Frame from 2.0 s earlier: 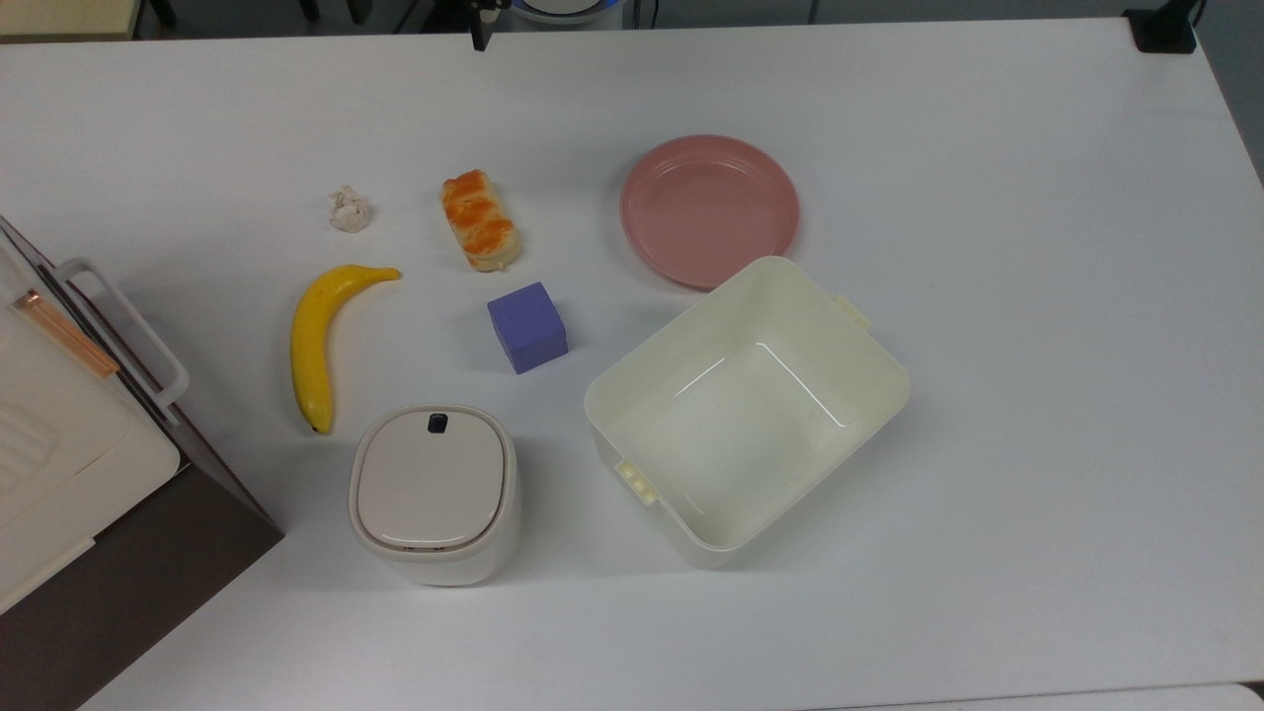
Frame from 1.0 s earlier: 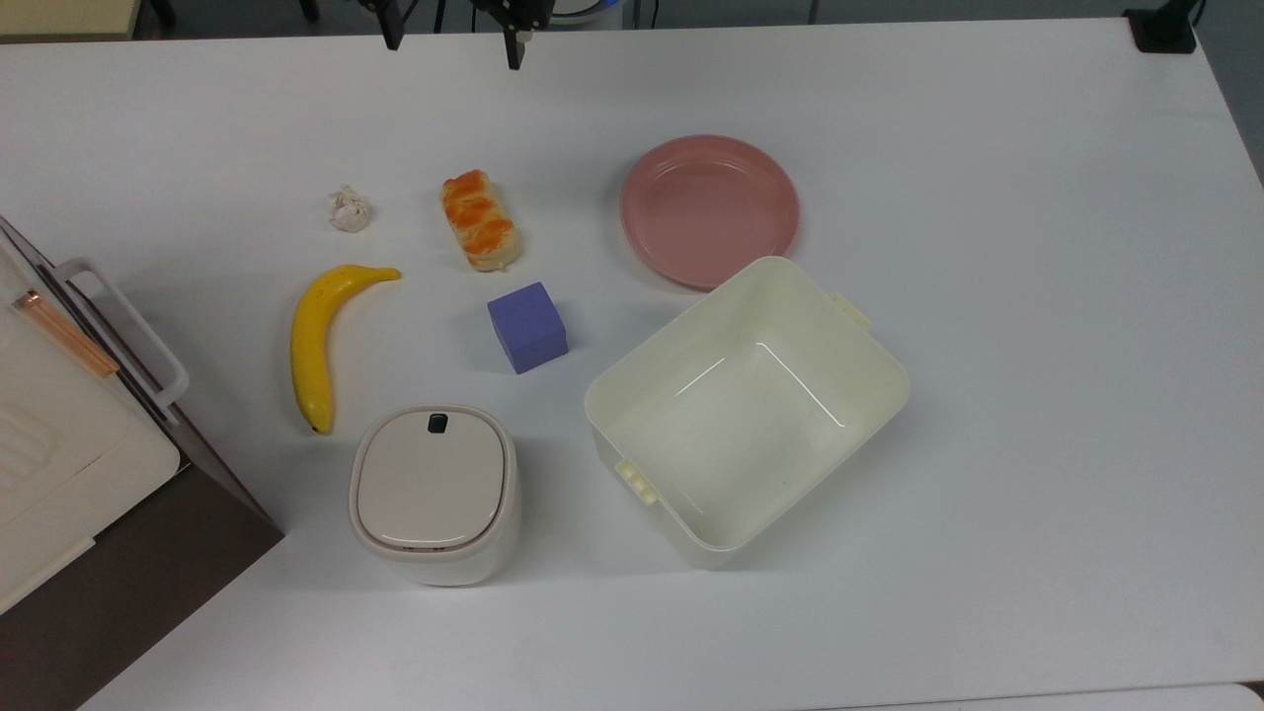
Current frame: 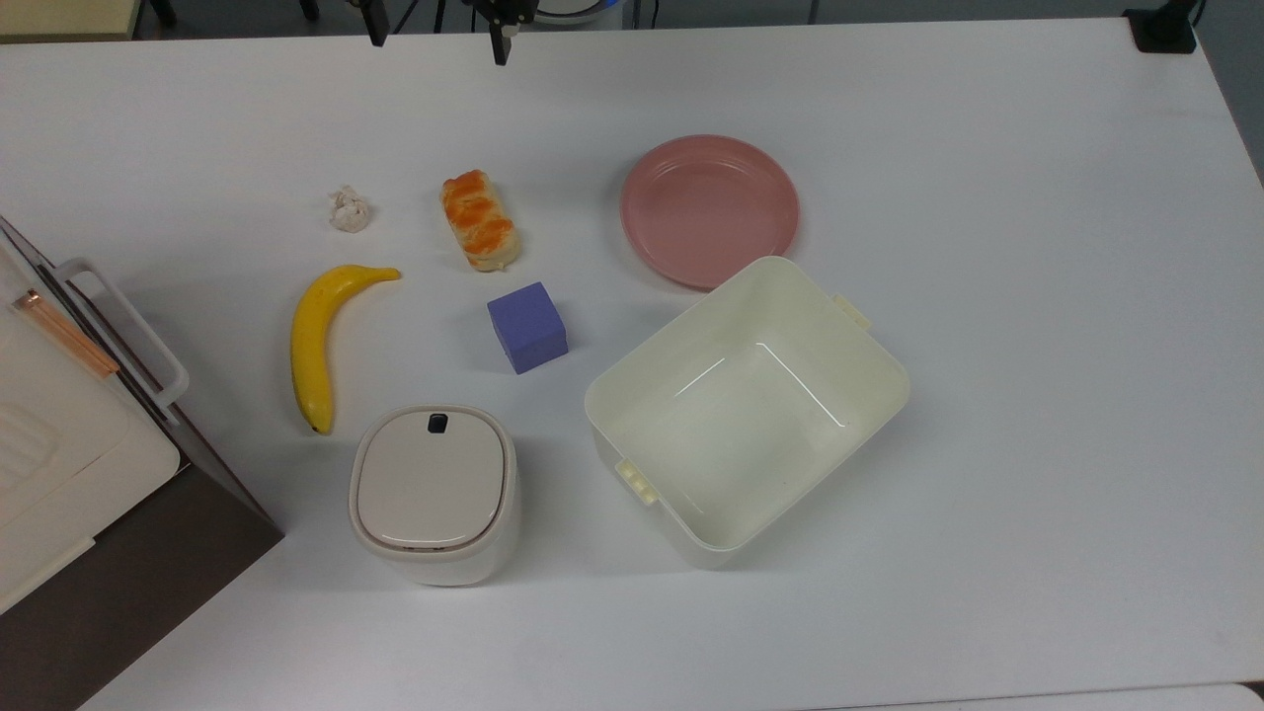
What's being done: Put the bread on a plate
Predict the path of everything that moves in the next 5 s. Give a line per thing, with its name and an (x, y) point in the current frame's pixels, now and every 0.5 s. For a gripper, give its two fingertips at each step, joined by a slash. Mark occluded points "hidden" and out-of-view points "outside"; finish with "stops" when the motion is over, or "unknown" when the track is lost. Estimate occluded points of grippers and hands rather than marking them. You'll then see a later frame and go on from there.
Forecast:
gripper: (387, 37)/(498, 55) (378, 35)/(488, 54) (376, 36)/(485, 55) (410, 60)/(516, 71) (386, 81)/(485, 85) (397, 135)/(489, 134) (452, 186)/(535, 172) (437, 196)/(517, 178) (414, 196)/(491, 178) (415, 209)/(490, 188) (432, 247)/(504, 225)

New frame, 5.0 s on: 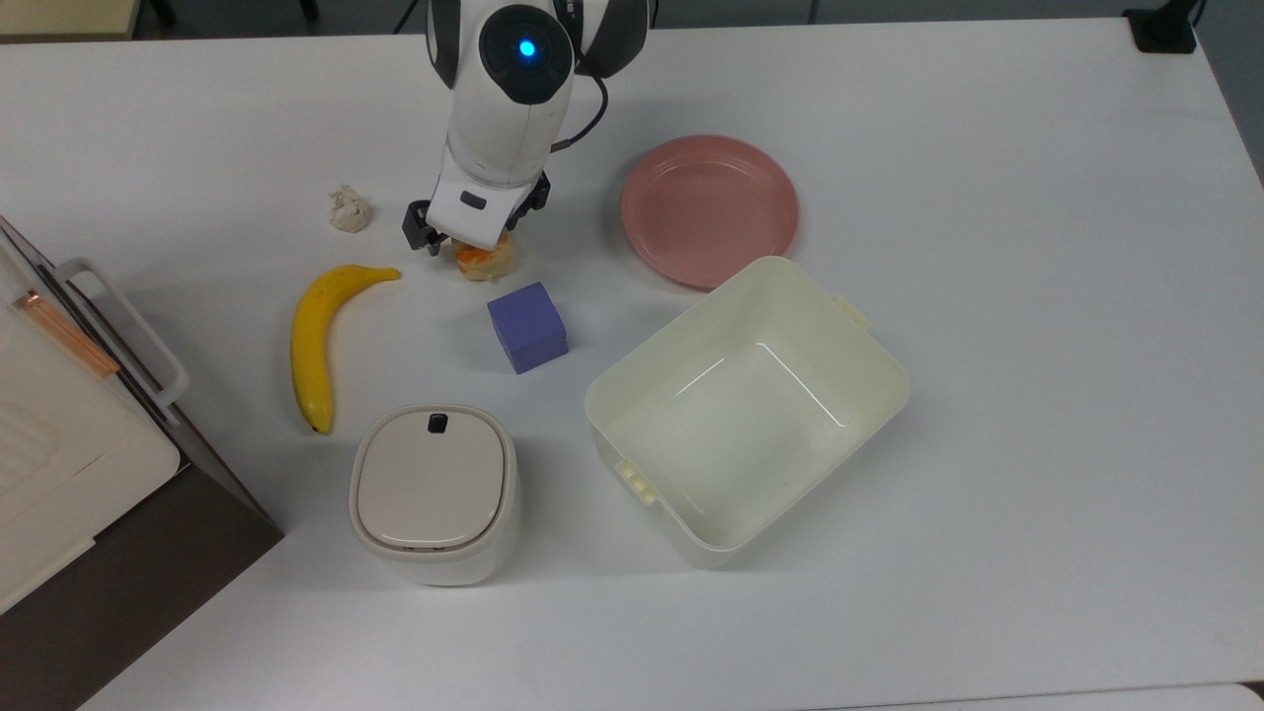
toasted bread roll: (476, 231) (477, 231) (484, 206) (585, 156) (686, 130) (694, 154) (707, 183) (725, 172) stops
gripper: (433, 247)/(504, 225) (455, 245)/(485, 236) (471, 220)/(489, 215) (586, 155)/(598, 151) (684, 142)/(693, 137) (675, 154)/(692, 145) (656, 164)/(715, 130) (650, 168)/(718, 131) (536, 158)/(626, 138) (336, 72)/(450, 78) outside

